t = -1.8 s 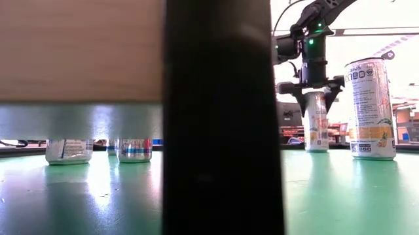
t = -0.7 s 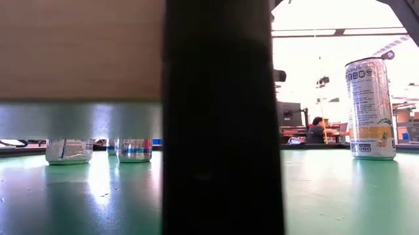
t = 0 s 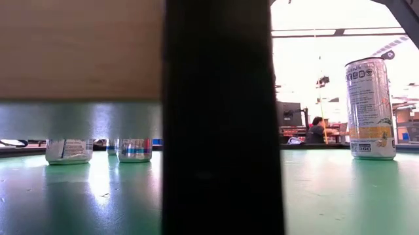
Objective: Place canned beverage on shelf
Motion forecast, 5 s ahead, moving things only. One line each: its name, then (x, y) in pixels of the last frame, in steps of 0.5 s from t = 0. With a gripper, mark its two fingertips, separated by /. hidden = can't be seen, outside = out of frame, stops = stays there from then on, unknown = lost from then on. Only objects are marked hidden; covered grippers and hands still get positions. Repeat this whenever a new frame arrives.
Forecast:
white Celsius can with yellow band: (371, 109) (371, 109) (371, 109) (371, 109) (371, 109) (371, 109) (371, 109) (366, 109) (324, 104) (282, 101) (259, 99)
robot's right gripper: (223, 97)/(241, 101) (219, 97)/(239, 101) (219, 83)/(243, 90) (261, 56)/(289, 60) (323, 54)/(362, 53) (344, 63)/(388, 59) (341, 87)/(382, 85) (339, 87)/(371, 87) (301, 75)/(329, 80) (262, 72)/(286, 76) (233, 73)/(258, 78)

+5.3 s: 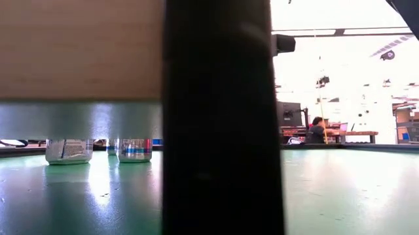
robot's right gripper: (223, 76)/(248, 80) (222, 81)/(248, 84) (219, 80)/(251, 84) (220, 62)/(256, 70) (257, 29)/(298, 38) (321, 1)/(385, 3) outside outside outside outside (315, 50)/(367, 52)

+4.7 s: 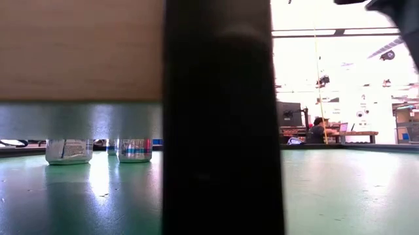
red Coca-Cola can: hidden (310, 95) (290, 102) hidden hidden hidden hidden hidden hidden hidden hidden
robot's right gripper: (409, 40)/outside (296, 60)/(338, 61) (272, 83)/(301, 84) (256, 96)/(280, 99) (251, 106)/(275, 109) (251, 106)/(280, 109) (255, 78)/(283, 86) (280, 52)/(299, 69) (294, 47)/(300, 71) (311, 51)/(312, 76) (319, 50)/(316, 75)

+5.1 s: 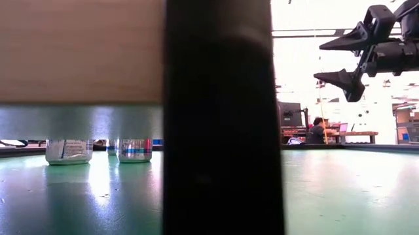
robot's left gripper: (125, 87)/(123, 72) (125, 87)/(123, 72) (125, 87)/(123, 72) (121, 94)/(126, 75) (121, 91)/(129, 71) (124, 75)/(143, 61) (116, 90)/(143, 83) (122, 113)/(149, 109) (123, 120)/(151, 118) (125, 121)/(152, 118) (130, 132)/(153, 128)

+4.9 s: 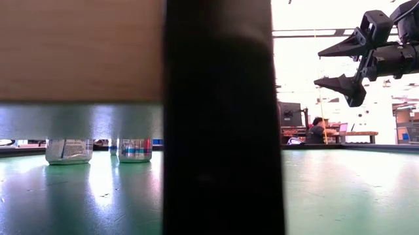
robot's left gripper: (129, 131)/(155, 127) (125, 124)/(142, 122) (93, 89)/(111, 87) (48, 77)/(73, 76) outside outside outside outside outside outside outside

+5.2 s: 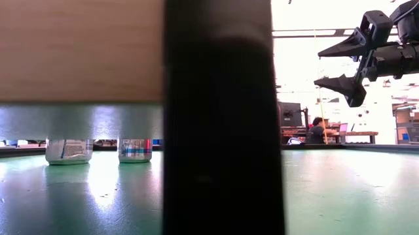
robot's left gripper: outside outside outside outside outside outside outside outside outside (52, 50)/(65, 38) (90, 64)/(106, 58)

